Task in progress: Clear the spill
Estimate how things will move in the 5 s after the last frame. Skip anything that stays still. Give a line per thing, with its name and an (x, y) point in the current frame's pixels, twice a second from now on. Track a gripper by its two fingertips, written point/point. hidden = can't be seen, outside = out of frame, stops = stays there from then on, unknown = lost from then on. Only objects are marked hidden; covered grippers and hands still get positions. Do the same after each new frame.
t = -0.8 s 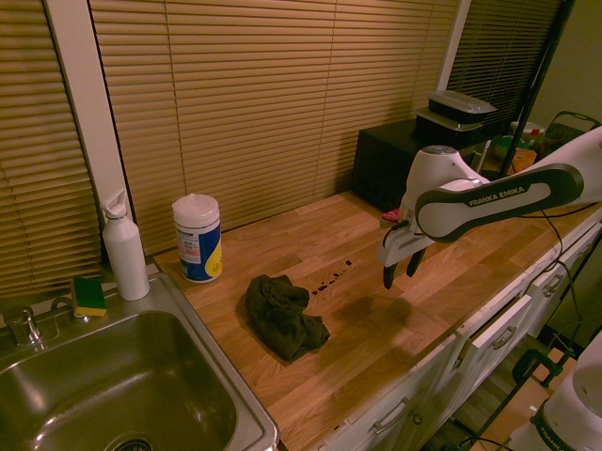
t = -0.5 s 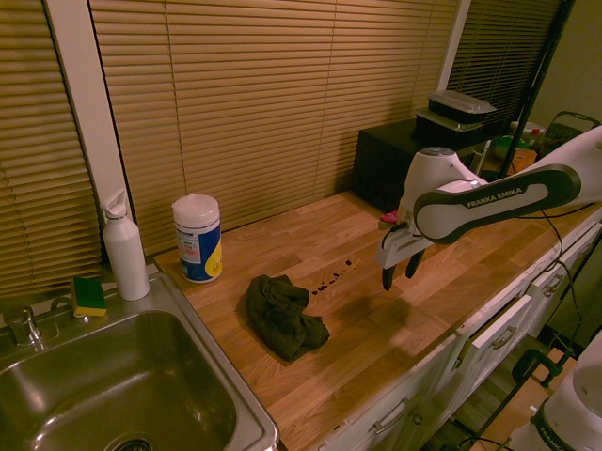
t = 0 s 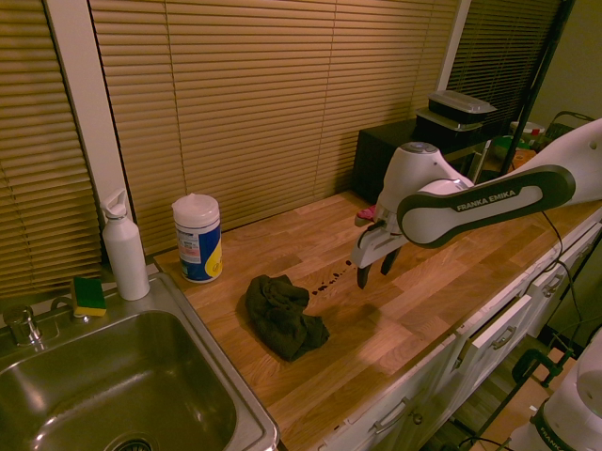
dark green cloth: (284, 317) (284, 317) (284, 317) (284, 317) (284, 317) (286, 315) (295, 308) (307, 299) (327, 284) (344, 271) (363, 260)
gripper: (387, 271)/(366, 284) (346, 269)/(322, 281) (308, 284)/(282, 296) (294, 300)/(267, 314) (294, 302)/(267, 317) (293, 303)/(272, 314) (289, 305)/(279, 310) (307, 291)/(297, 296) (332, 272)/(324, 277) (347, 262)/(338, 266) (369, 251)/(360, 254)

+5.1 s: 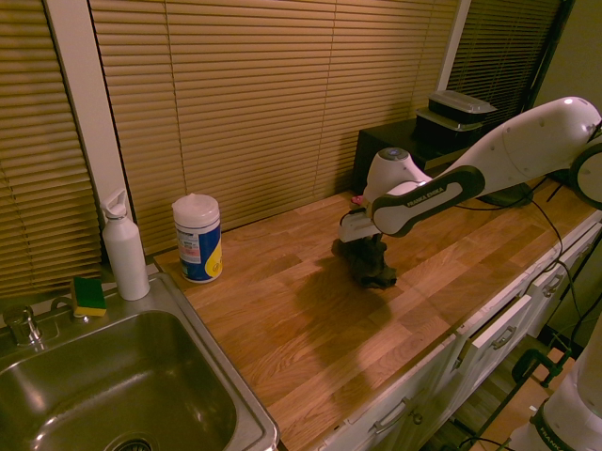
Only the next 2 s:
dark green cloth: (366, 258) (365, 261) (347, 282) (325, 303) (301, 319)
gripper: (371, 250)/(362, 253) (368, 253)/(359, 256) (347, 272)/(338, 276) (324, 292)/(315, 298) (297, 307)/(287, 314)

